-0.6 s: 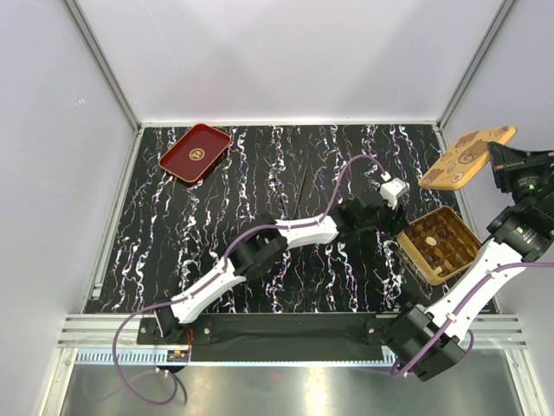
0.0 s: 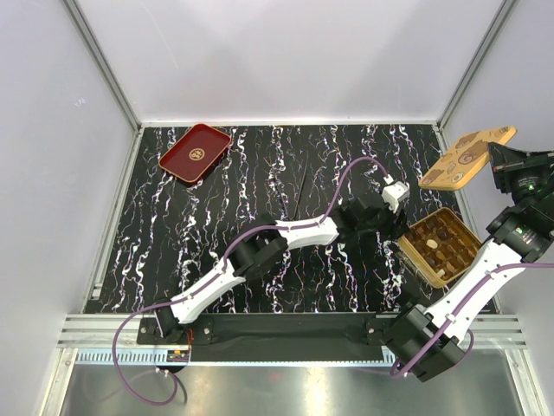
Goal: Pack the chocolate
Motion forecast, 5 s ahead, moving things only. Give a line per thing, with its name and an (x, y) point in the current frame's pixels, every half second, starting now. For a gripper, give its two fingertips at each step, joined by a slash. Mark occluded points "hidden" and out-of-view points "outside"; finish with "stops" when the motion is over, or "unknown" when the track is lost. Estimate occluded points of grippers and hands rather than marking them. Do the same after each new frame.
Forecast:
gold chocolate tin: (441, 247) (428, 239) (415, 231) (404, 226) (394, 223) stops
yellow bear-print lid: (467, 158) (463, 163) (460, 167) (446, 176) (422, 187) (407, 186) (406, 197) (404, 209) (396, 218) stops
robot's left gripper: (396, 219)/(409, 230) (396, 221)/(406, 230) (379, 210)/(384, 212) (354, 204)/(360, 205) (337, 178)/(351, 176) (354, 173)/(365, 172) (354, 185)/(363, 184) (351, 192)/(361, 191) (352, 194)/(362, 192) (353, 195)/(362, 194) (333, 188)/(346, 189)
robot's right gripper: (492, 145)/(492, 147) (492, 146)/(492, 147) (488, 150)/(488, 152) (470, 165)/(470, 166) (447, 176)/(447, 178) (431, 176)/(431, 177) (425, 195)/(425, 196) (431, 213)/(430, 217) (421, 230)/(420, 236) (419, 232)/(419, 241) (419, 233)/(419, 240)

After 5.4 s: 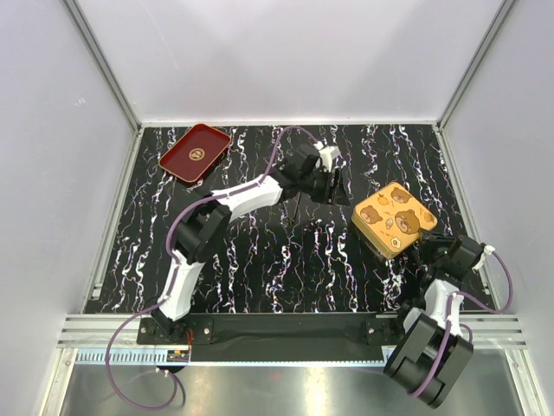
gold chocolate tin: (394, 223) (394, 223) (394, 223) (394, 223) (394, 223) (394, 223) (394, 223) (394, 223) (402, 225) (422, 230) (427, 231)
yellow bear-print lid: (396, 217) (396, 215) (395, 215) (395, 215) (395, 215) (395, 215) (395, 215) (395, 215) (404, 219) (424, 224) (429, 225)
robot's left gripper: (338, 203)/(350, 205) (343, 209)/(355, 211) (352, 205)/(363, 207) (367, 203)/(377, 205) (368, 206)/(377, 208) (368, 206)/(377, 208) (347, 195)/(359, 198) (280, 185)/(296, 191) (266, 194)/(283, 199) (259, 198)/(277, 203) (236, 172)/(267, 181)
robot's right gripper: (422, 230)/(421, 238) (423, 228)/(422, 237) (424, 226)/(423, 235) (425, 224)/(424, 233) (441, 210)/(442, 216) (405, 211)/(405, 211) (395, 160)/(395, 160) (346, 198)/(348, 198) (355, 215)/(358, 216) (372, 215)/(376, 216) (357, 171)/(384, 177)

